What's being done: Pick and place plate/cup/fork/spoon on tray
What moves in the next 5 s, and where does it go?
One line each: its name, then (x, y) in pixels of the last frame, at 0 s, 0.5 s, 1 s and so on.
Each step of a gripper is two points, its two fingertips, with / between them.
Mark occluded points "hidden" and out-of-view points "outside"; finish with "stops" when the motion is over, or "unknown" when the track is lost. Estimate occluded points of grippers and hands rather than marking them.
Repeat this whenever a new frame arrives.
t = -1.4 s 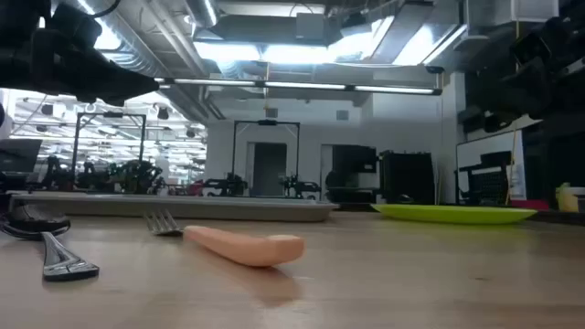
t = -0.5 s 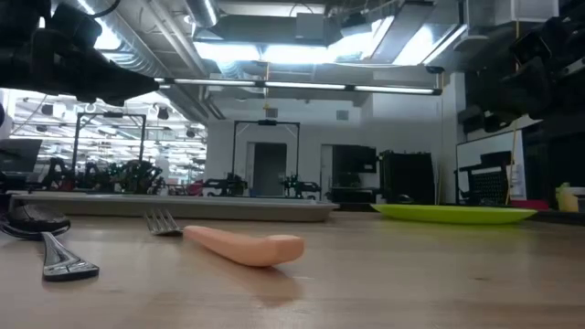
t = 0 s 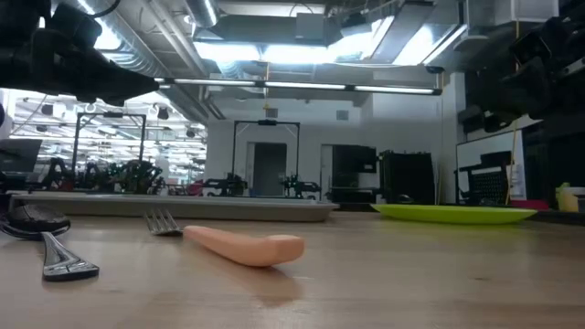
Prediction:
lime green plate: (454, 214) (454, 214) (454, 214) (454, 214) (454, 214) (454, 214) (454, 214) (454, 214) (454, 214) (453, 213) (429, 198)
robot's right gripper: (439, 93)/(439, 94) (439, 93)/(439, 93) (440, 80)/(439, 81) outside outside (405, 100)/(405, 100) (400, 144)/(400, 144) (403, 154)/(404, 153) (427, 186)/(423, 181) (421, 201)/(421, 195) (397, 175)/(397, 174)

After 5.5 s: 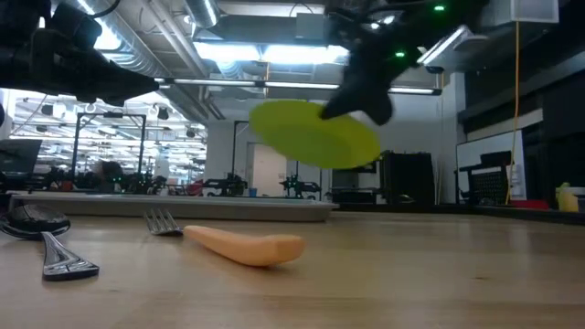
lime green plate: (314, 134) (219, 176) (176, 181) (181, 183) (182, 185) (179, 186) (177, 191) (175, 197) (174, 201) stops
robot's right gripper: (304, 106)/(304, 106) (220, 148)/(220, 148) (184, 156)/(184, 156) (190, 160)/(191, 158) (191, 162)/(191, 160) (187, 160)/(188, 158) (187, 162)/(189, 157) (216, 146)/(217, 144) (343, 85)/(342, 88) (501, 101)/(497, 108) (565, 85)/(559, 95)

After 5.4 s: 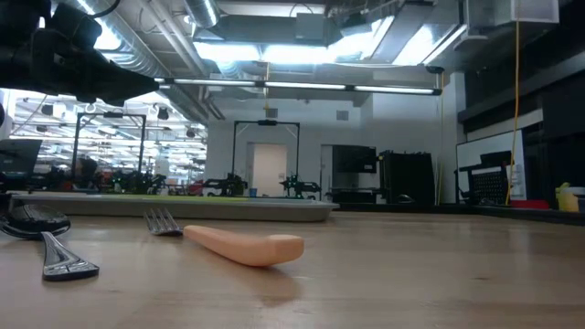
dark cup: hidden hidden (506, 123) (397, 141) (287, 160) (287, 168) (294, 175) (288, 179) (285, 180) stops
robot's right gripper: outside outside (423, 82)/(423, 82) (299, 91)/(299, 91) (278, 132)/(278, 132) (277, 140)/(277, 140) (282, 141)/(282, 141) (277, 149)/(277, 149) (274, 149)/(276, 148) (272, 142)/(274, 141) (272, 125)/(274, 125)

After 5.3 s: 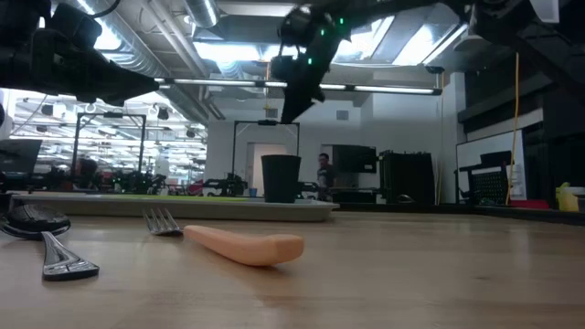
fork with orange handle: (224, 239) (224, 239) (224, 239) (224, 239) (224, 239) (224, 239) (224, 239) (224, 239) (229, 226) (238, 203) (264, 160)
robot's right gripper: (271, 100)/(274, 100) (281, 86)/(284, 88) (276, 68)/(280, 69) (265, 101)/(272, 102) (227, 169)/(236, 171) (192, 144)/(202, 148) (182, 155)/(194, 157) (211, 195)/(235, 194) (217, 249)/(241, 245) (227, 219)/(235, 218) (246, 141)/(253, 142)

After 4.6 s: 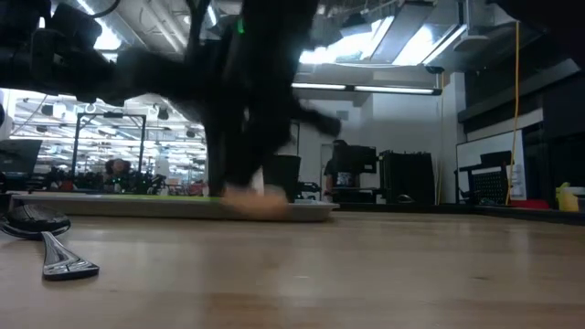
fork with orange handle: (239, 198) (270, 151) (287, 187) (285, 188) (284, 192) (289, 205) (292, 206) hidden hidden hidden hidden
robot's right gripper: (221, 187)/(229, 186) (254, 144)/(261, 145) (272, 172)/(279, 172) (266, 172)/(272, 172) (273, 173)/(278, 173) (275, 187)/(284, 187) (277, 184)/(286, 184) (274, 183)/(288, 183) (220, 134)/(238, 138) (76, 78)/(107, 96) outside/(29, 131)

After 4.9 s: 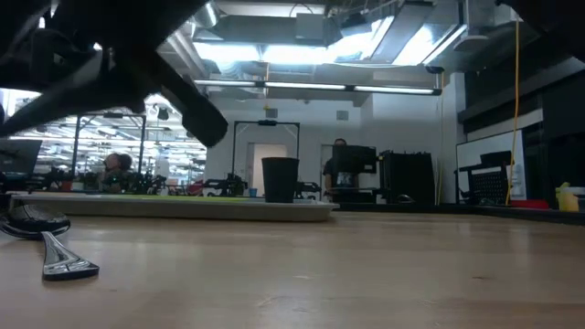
metal spoon: (50, 242) (50, 242) (50, 242) (50, 242) (50, 242) (120, 237) (240, 233) (265, 231) (265, 231) (260, 230) (247, 230)
robot's right gripper: (10, 130)/(46, 146) outside/(25, 119) (6, 100)/(33, 116) (37, 171)/(62, 176) (12, 238)/(40, 236) (103, 241)/(125, 239) (204, 229)/(220, 225) (196, 168)/(213, 169) (241, 192)/(257, 190) (241, 228)/(256, 225) (229, 224)/(246, 222)

